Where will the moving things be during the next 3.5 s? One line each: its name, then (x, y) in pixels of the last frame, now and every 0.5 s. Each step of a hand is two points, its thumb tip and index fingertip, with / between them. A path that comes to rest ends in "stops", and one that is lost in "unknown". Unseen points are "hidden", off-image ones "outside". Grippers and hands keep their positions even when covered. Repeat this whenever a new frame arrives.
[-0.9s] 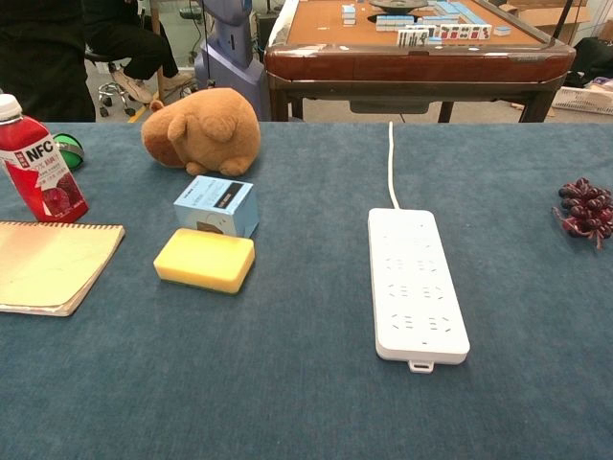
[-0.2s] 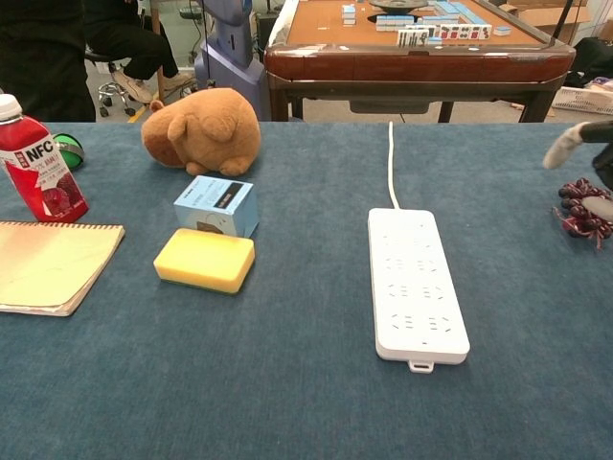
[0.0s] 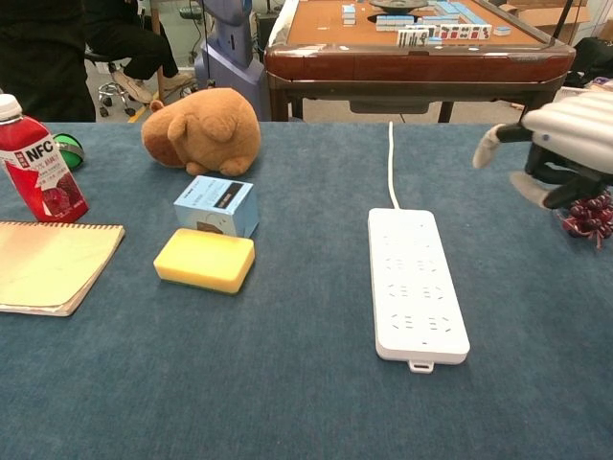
robot hand: (512, 176)/(478, 164) (443, 179)/(416, 184) (426, 199)/(403, 206) (426, 209)/(403, 217) (428, 215)/(404, 222) (429, 219)/(406, 227) (441, 190)/(412, 197) (546, 185)/(527, 167)

